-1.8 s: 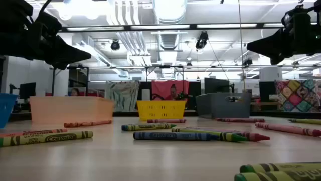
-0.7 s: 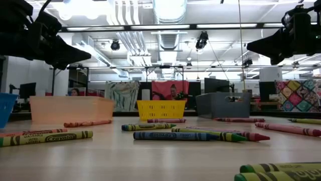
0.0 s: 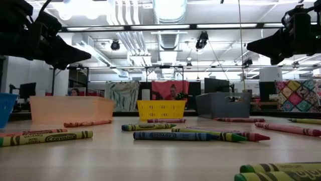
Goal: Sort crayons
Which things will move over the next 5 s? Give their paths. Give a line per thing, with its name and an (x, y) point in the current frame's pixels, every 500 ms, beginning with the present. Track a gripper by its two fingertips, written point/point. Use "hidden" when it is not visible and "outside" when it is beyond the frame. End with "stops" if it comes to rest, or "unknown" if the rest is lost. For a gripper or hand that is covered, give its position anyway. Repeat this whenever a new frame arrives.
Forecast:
robot's left gripper: (90, 58)/(90, 58) (90, 57)/(90, 57) (90, 57)/(90, 57) (90, 58)/(90, 58) (90, 57)/(90, 57) (90, 57)/(90, 57) outside outside (115, 20)/(115, 20) (115, 56)/(115, 56) (125, 56)/(125, 56)
robot's right gripper: (247, 54)/(246, 55) (247, 54)/(246, 55) (247, 54)/(246, 55) (247, 54)/(246, 55) (247, 54)/(246, 55) (247, 54)/(246, 55) (243, 40)/(242, 42) (234, 26)/(234, 28) (233, 36)/(234, 38) (231, 55)/(231, 56) (240, 81)/(239, 82)

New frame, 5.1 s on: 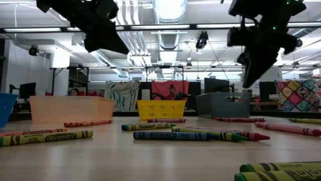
red crayon: (242, 120) (242, 120) (242, 120) (242, 120) (243, 120) (245, 120) (246, 120) (246, 120) (246, 120) (238, 113) (198, 77)
robot's left gripper: (128, 52)/(128, 52) (130, 50)/(130, 50) (131, 49)/(131, 49) (131, 48)/(131, 48) (131, 49)/(131, 49) (131, 48)/(131, 48) (132, 48)/(132, 48) (132, 48)/(132, 48) (132, 47)/(132, 47) (134, 45)/(134, 45) (130, 29)/(130, 29)
robot's right gripper: (247, 88)/(246, 88) (254, 110)/(253, 109) (245, 113)/(243, 112) (241, 117)/(239, 115) (242, 121)/(240, 120) (243, 119)/(241, 118) (241, 112)/(239, 110) (240, 117)/(238, 115) (242, 125)/(241, 124) (237, 117)/(237, 117) (187, 72)/(187, 72)

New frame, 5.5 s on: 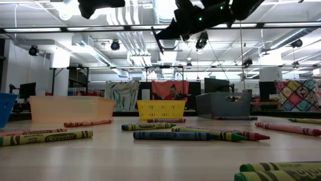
red crayon: (157, 40) (152, 67) (151, 83) (151, 90) (152, 94) (157, 99) hidden hidden hidden hidden hidden
robot's left gripper: (124, 4)/(124, 4) (123, 2)/(123, 2) (123, 4)/(123, 4) outside outside (122, 0)/(122, 0) (123, 1)/(123, 1) (123, 2)/(123, 2) (123, 3)/(123, 3) (129, 12)/(129, 12) (134, 22)/(134, 22)
robot's right gripper: (156, 38)/(156, 38) (150, 65)/(150, 65) (153, 85)/(153, 85) (147, 83)/(147, 83) (155, 96)/(155, 96) (157, 99)/(157, 99) (157, 100)/(157, 99) (155, 84)/(155, 84) (172, 68)/(172, 68) (196, 43)/(195, 45) (210, 33)/(208, 35)

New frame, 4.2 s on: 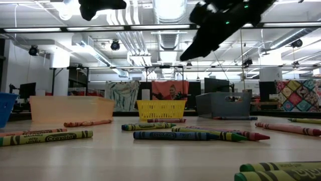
robot's left gripper: (126, 7)/(126, 7) (130, 14)/(130, 14) (136, 27)/(136, 27) (136, 23)/(136, 23) (137, 35)/(137, 35) (117, 71)/(118, 69) (121, 70)/(122, 68) (133, 76)/(133, 76) (116, 89)/(116, 89) (112, 94)/(112, 94) (105, 101)/(105, 101)
robot's right gripper: (182, 58)/(182, 59) (204, 39)/(203, 41) (213, 30)/(211, 32) (215, 23)/(212, 25) (212, 29)/(211, 31) (209, 28)/(208, 31) (208, 30)/(207, 32) (208, 30)/(207, 32) (208, 31)/(207, 33) stops

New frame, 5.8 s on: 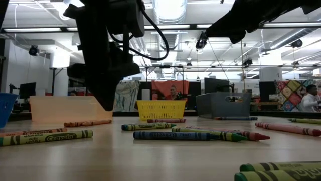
robot's left gripper: (108, 109)/(109, 109) (108, 107)/(112, 108) (106, 112)/(111, 113) (105, 117)/(109, 118) (107, 117)/(112, 119) (111, 119)/(116, 121) (102, 118)/(106, 120) (98, 110)/(102, 112) (101, 113)/(104, 115) (104, 113)/(108, 115) (101, 118)/(105, 120)

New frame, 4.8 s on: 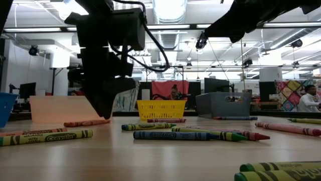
orange crayon: (96, 123) (95, 123) (98, 123) (104, 123) (108, 118) (108, 103) hidden hidden hidden hidden hidden
robot's left gripper: (102, 115)/(106, 117) (103, 119)/(107, 121) (106, 120)/(111, 122) (112, 121)/(116, 122) (114, 125)/(115, 125) (121, 99)/(121, 99) (50, 38)/(50, 38) outside outside (1, 78)/outside (111, 71)/(111, 71)
robot's right gripper: (206, 34)/(205, 35) (205, 35)/(204, 36) (205, 35)/(204, 37) (205, 35)/(204, 37) (205, 35)/(204, 37) (205, 35)/(204, 37) (205, 36)/(205, 38) (205, 36)/(205, 38) (205, 36)/(205, 38) (204, 38)/(204, 40) (243, 76)/(244, 78)

